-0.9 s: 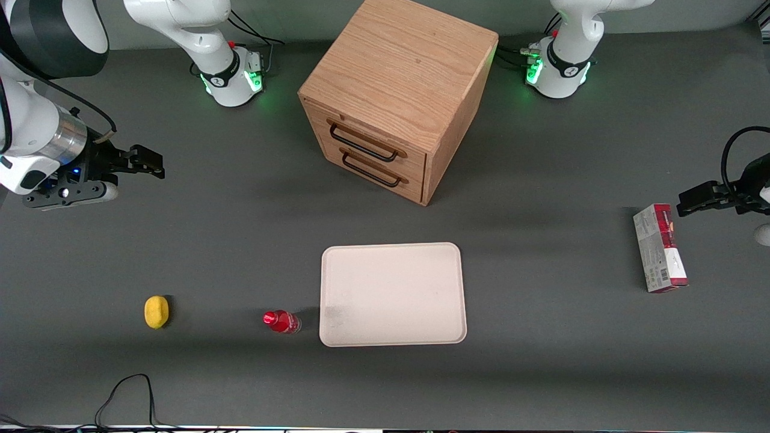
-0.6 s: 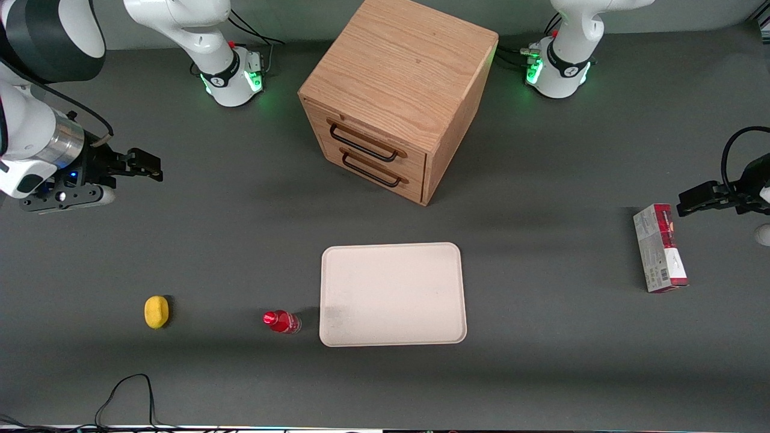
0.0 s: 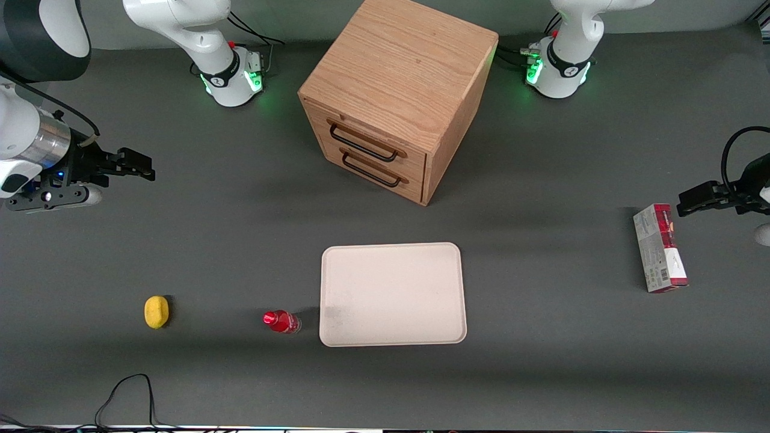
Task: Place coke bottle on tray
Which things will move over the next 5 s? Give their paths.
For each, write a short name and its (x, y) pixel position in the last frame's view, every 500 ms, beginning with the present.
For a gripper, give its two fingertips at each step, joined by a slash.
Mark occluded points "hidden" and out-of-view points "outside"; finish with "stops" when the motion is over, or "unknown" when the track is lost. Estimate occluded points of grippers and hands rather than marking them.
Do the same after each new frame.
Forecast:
red coke bottle: (282, 321) (282, 321) (282, 321) (282, 321) (282, 321) (282, 321) (282, 321) (282, 321) (257, 297) (240, 263) (224, 229)
gripper: (110, 183)/(152, 177) (106, 179)/(148, 173) (132, 223)/(174, 221) (224, 286)/(264, 290) (239, 308)/(276, 313) (251, 319)/(287, 323) (253, 319)/(286, 323) (265, 320)/(277, 322) (240, 297)/(252, 299) (169, 234)/(184, 234) (156, 180)/(171, 179)

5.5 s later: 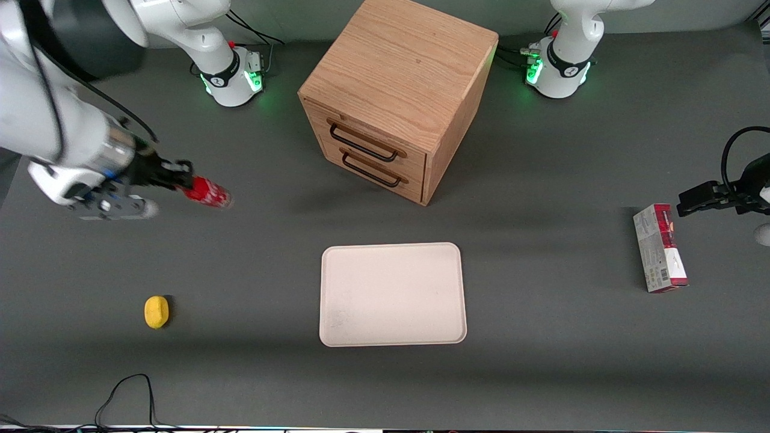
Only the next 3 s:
red coke bottle: (206, 191) (277, 253) (316, 299) (327, 309) stops
gripper: (177, 186)/(192, 185) (266, 260)/(279, 263) (305, 294)/(317, 299) (315, 302)/(326, 307) (307, 301)/(333, 311) (300, 300)/(334, 313) (253, 273)/(293, 280)

